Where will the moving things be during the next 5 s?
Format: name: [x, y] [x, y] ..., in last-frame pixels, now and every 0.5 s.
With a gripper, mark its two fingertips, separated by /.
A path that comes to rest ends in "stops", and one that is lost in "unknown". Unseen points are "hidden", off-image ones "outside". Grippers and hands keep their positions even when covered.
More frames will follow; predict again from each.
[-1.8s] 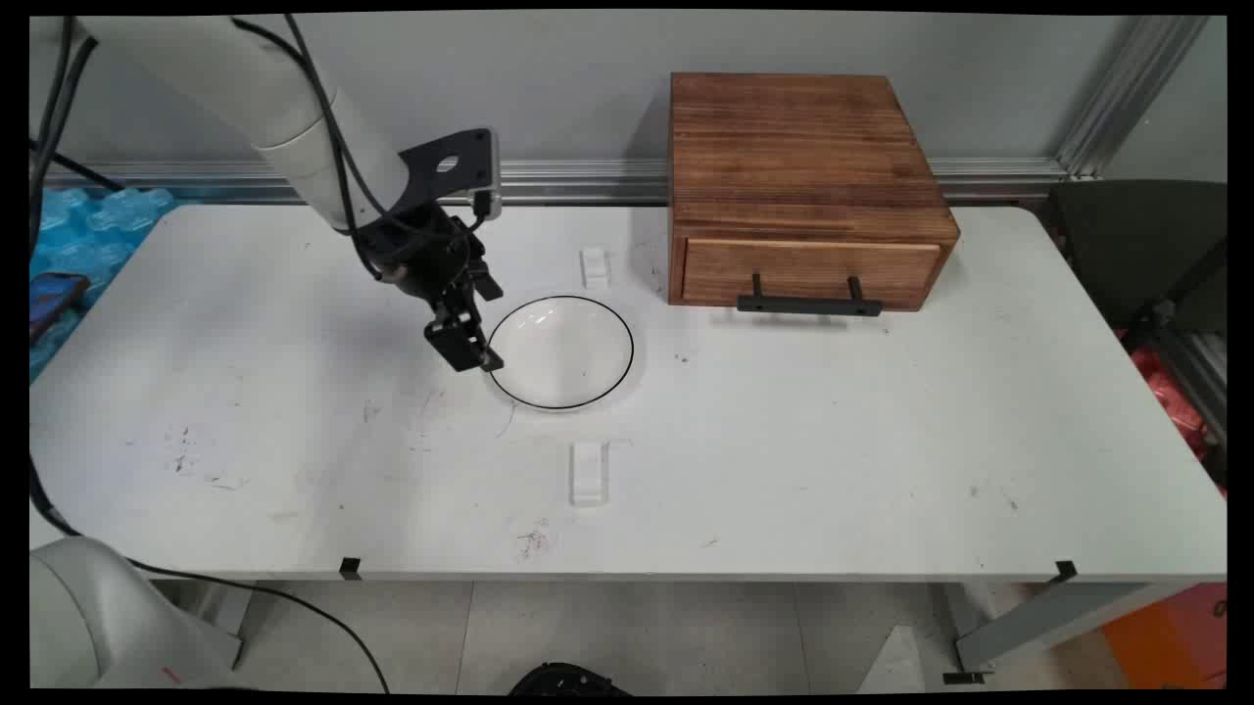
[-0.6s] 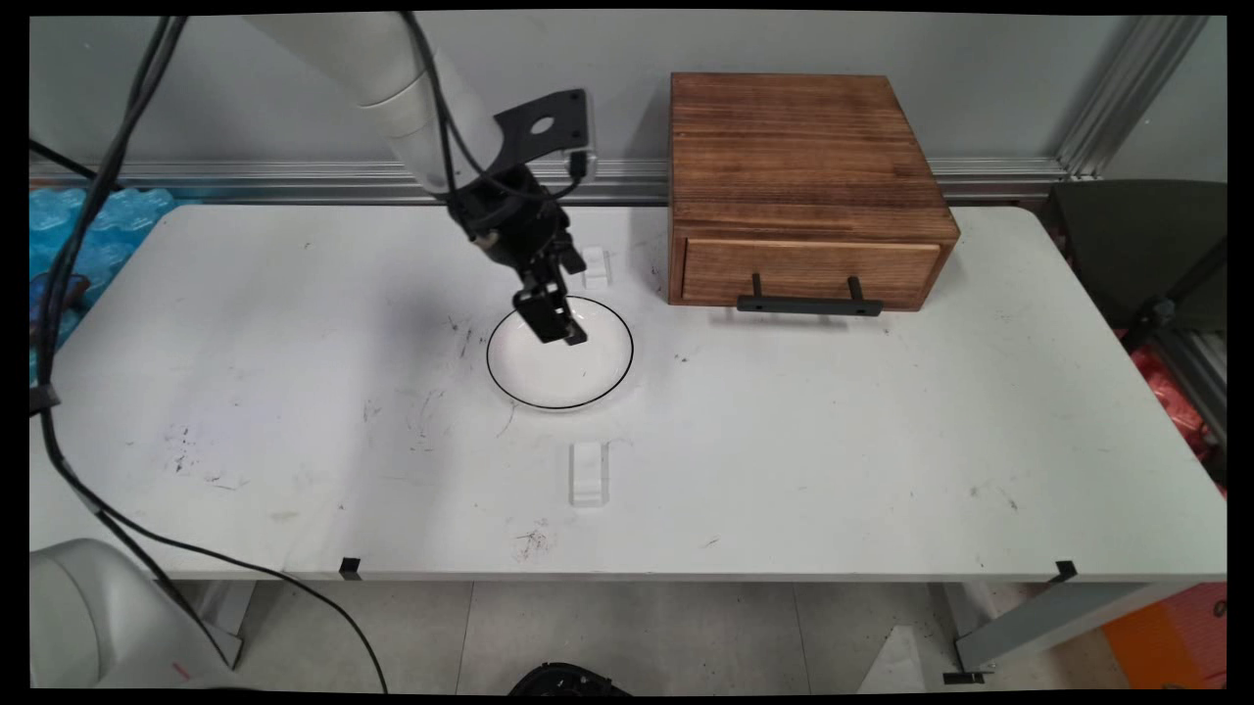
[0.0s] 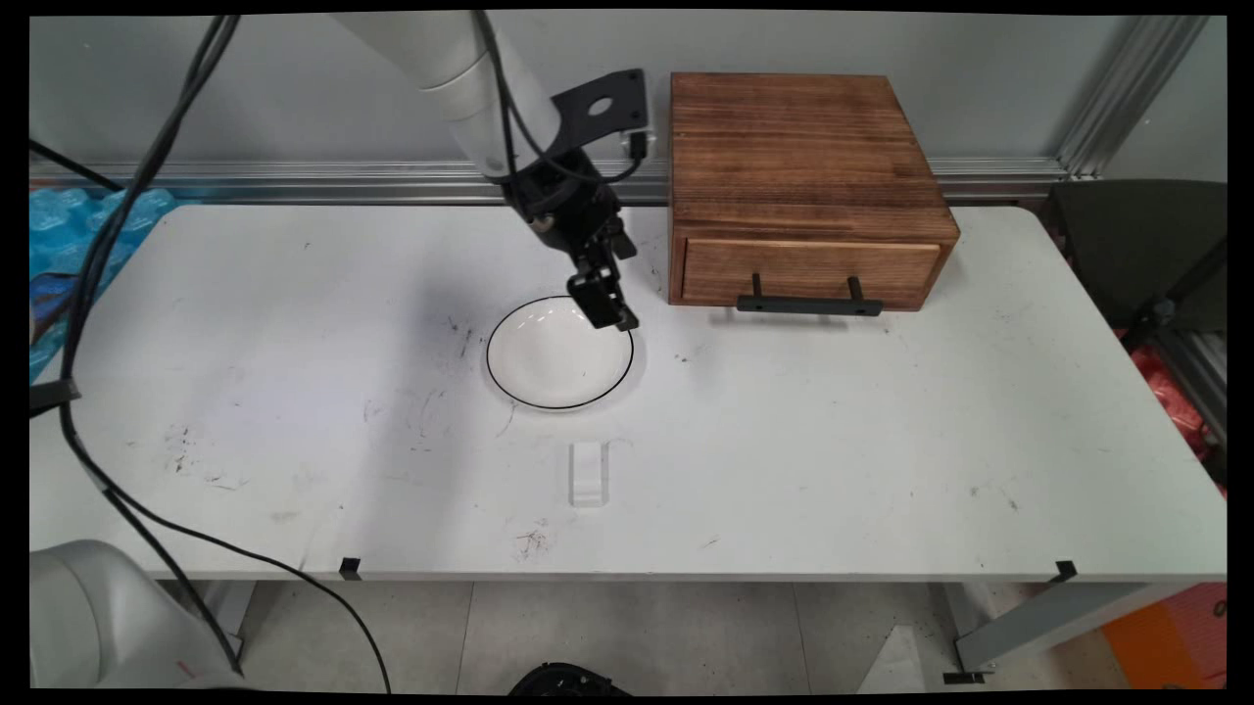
black robot gripper: [629, 325]/[631, 253] [685, 317]/[683, 243] [734, 310]/[731, 237] [769, 306]/[767, 235] [798, 309]/[795, 239] [814, 317]/[809, 247] [821, 327]/[815, 256] [822, 336]/[816, 265] [816, 344]/[810, 274] [809, 351]/[804, 282] [803, 359]/[799, 290]

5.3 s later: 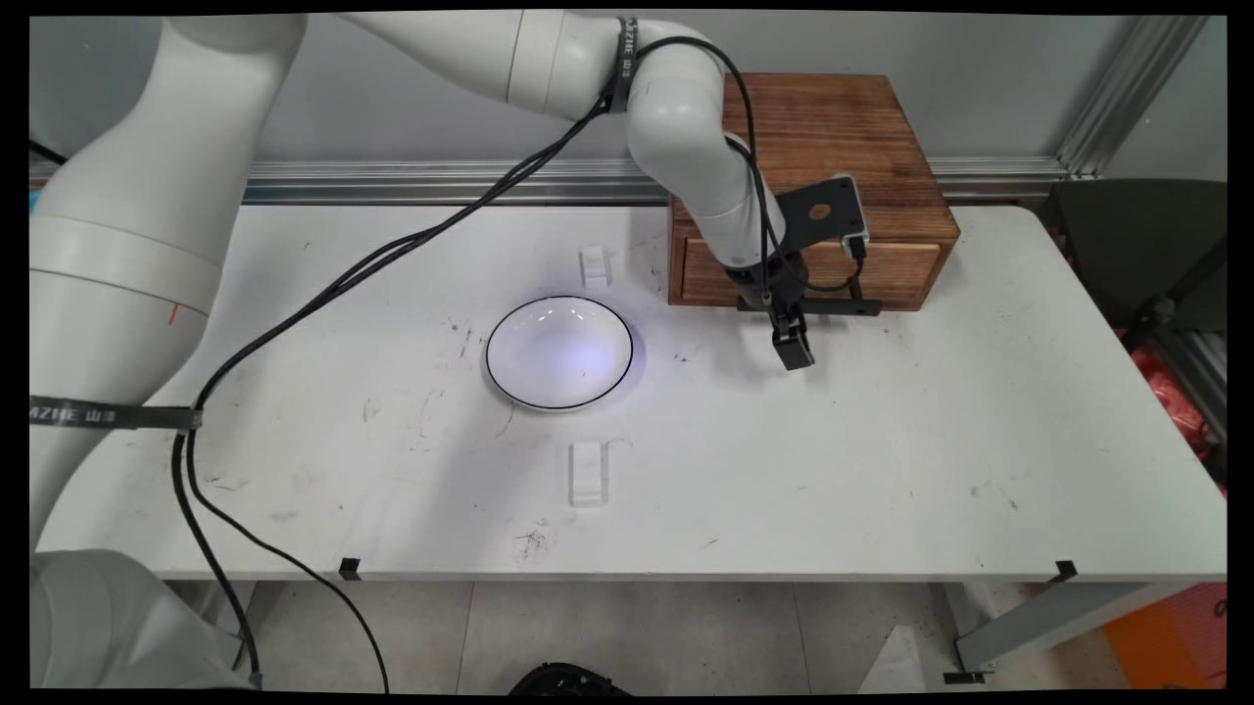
wooden drawer with black handle: [796, 211] [797, 217] [799, 227] [802, 238] [805, 251] [807, 264] [811, 278] [815, 295] [818, 313] [823, 330] [828, 348]
metal fork: hidden hidden hidden hidden hidden hidden [796, 251] [799, 267] [805, 284] [809, 299] [813, 315]
metal knife: hidden hidden hidden hidden hidden [811, 290] [815, 305] [821, 324] [826, 344] [830, 362] [834, 380]
white cutlery rest: hidden hidden hidden hidden hidden hidden hidden [829, 262] [834, 280] [838, 295] [842, 311]
black robot gripper: [799, 364]/[796, 296] [799, 373]/[796, 305] [801, 388]/[797, 317] [804, 403]/[800, 332] [807, 421]/[801, 349] [807, 439]/[801, 365] [809, 464]/[803, 386] [809, 492]/[803, 410] [813, 519]/[807, 435] [817, 548]/[811, 460] [822, 578]/[815, 485]

